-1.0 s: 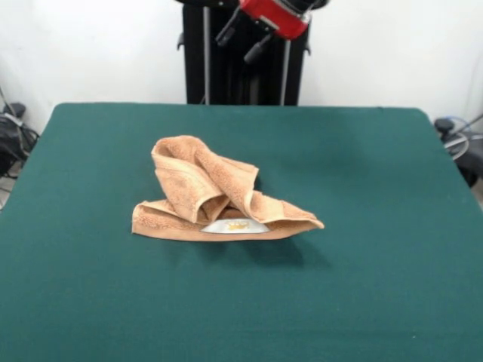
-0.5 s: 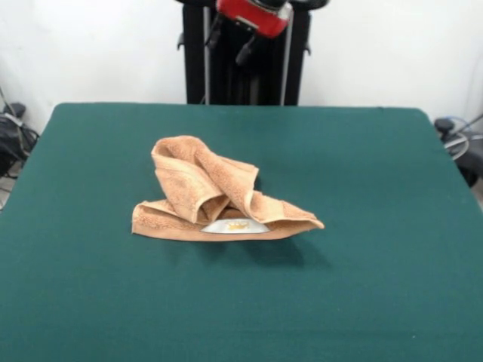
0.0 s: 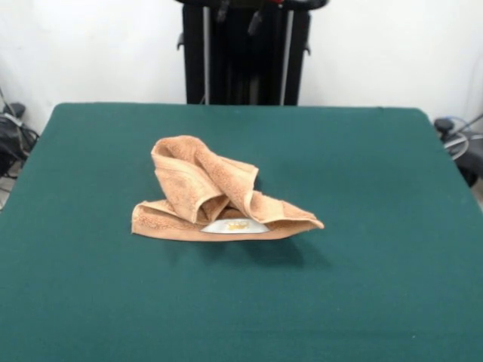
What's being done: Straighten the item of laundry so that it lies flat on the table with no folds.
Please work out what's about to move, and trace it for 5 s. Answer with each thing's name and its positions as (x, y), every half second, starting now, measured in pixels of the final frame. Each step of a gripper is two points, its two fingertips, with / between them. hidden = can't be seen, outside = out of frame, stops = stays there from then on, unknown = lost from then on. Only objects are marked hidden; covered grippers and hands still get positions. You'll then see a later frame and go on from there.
gripper: (251, 29)/(226, 20) (266, 5)/outside (268, 8)/(243, 0) (274, 25)/(250, 20) (276, 42)/(252, 37) (273, 63)/(250, 59) (272, 87)/(249, 84) (270, 113)/(247, 110) (268, 125)/(245, 122) (267, 138)/(244, 136) (267, 147)/(242, 144)

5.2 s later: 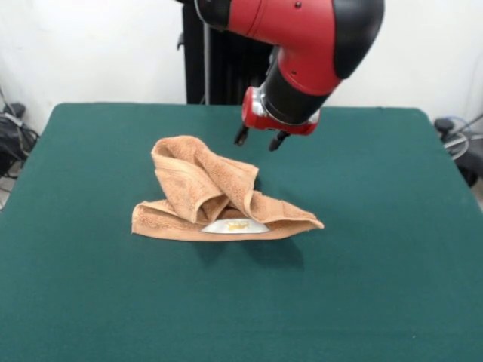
gripper: (267, 148)/(243, 145) (271, 148)/(248, 146) (275, 152)/(252, 150) (278, 163)/(255, 161) (277, 169)/(254, 167) (276, 177)/(253, 176) (274, 185)/(252, 184) (263, 181)/(242, 180) (251, 177)/(231, 177) (243, 181)/(224, 181) (237, 184)/(218, 183)

